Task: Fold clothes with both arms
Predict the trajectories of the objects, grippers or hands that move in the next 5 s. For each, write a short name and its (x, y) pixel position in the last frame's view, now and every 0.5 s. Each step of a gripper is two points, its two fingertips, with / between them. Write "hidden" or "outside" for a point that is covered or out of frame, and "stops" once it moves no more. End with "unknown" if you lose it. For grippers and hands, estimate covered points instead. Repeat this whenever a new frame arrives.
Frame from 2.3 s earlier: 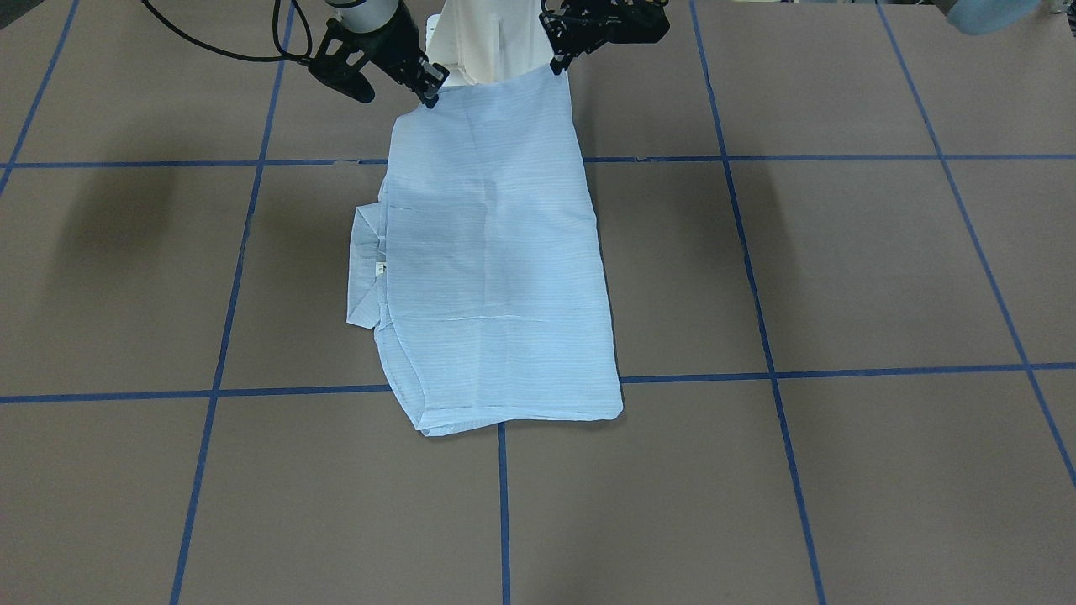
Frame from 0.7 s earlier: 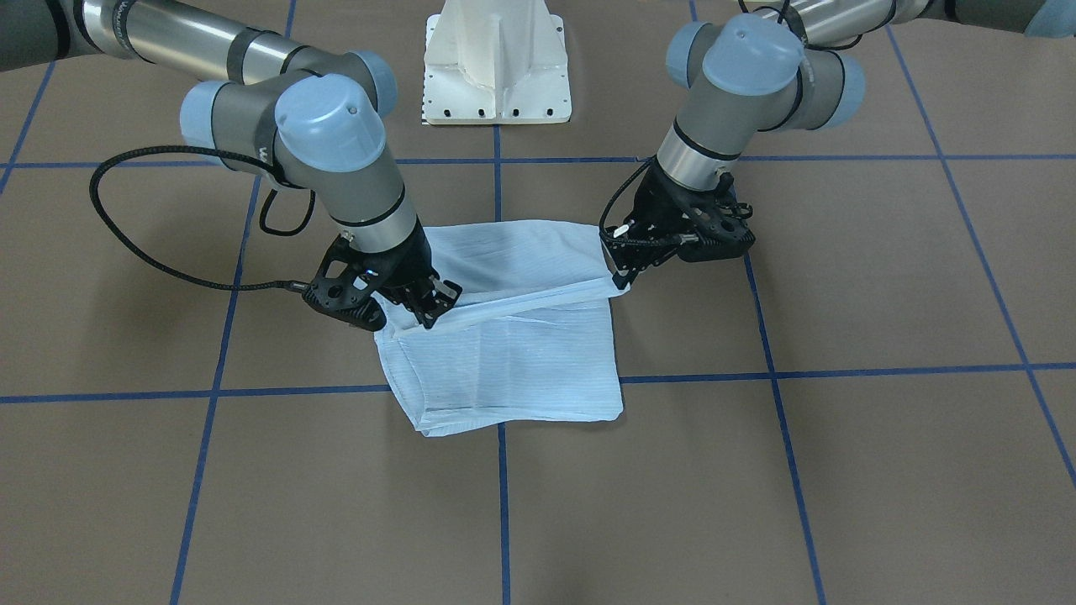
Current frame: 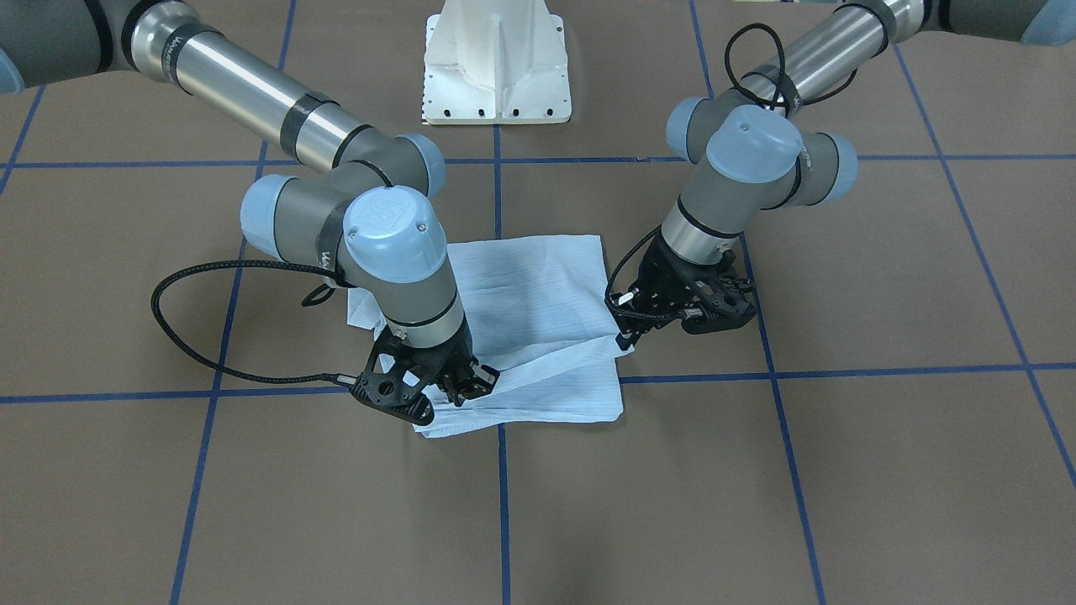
robot's left gripper: (622, 345)/(621, 346) (626, 366)/(626, 366) (622, 369)/(621, 369) (674, 374)/(633, 384) (760, 350)/(709, 355) (860, 302)/(804, 297) (1025, 266)/(956, 255) outside outside outside outside
robot's right gripper: (459, 399)/(459, 399) (454, 415)/(454, 415) (459, 414)/(458, 413) (471, 423)/(427, 410) (447, 409)/(381, 401) (304, 402)/(230, 413) (103, 387)/(21, 408) outside outside outside outside

